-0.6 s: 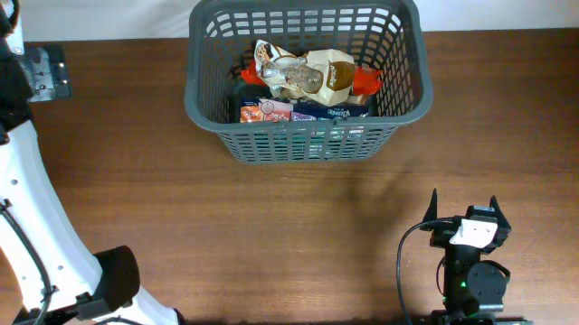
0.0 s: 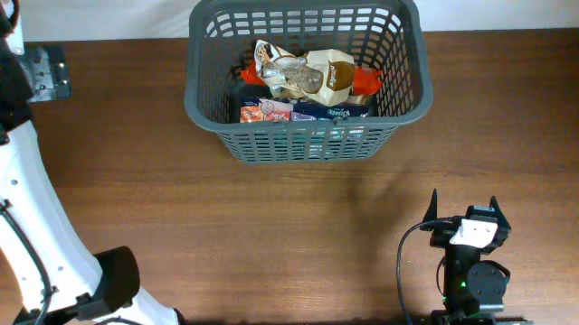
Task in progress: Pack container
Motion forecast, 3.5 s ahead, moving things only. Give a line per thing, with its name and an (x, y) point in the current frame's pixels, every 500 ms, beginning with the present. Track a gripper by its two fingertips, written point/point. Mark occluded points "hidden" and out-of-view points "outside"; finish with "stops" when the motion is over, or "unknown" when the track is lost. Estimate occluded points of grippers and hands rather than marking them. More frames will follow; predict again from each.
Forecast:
left gripper: outside outside (84, 118)/(147, 123) (130, 188)/(184, 181) (139, 203)/(192, 194) stops

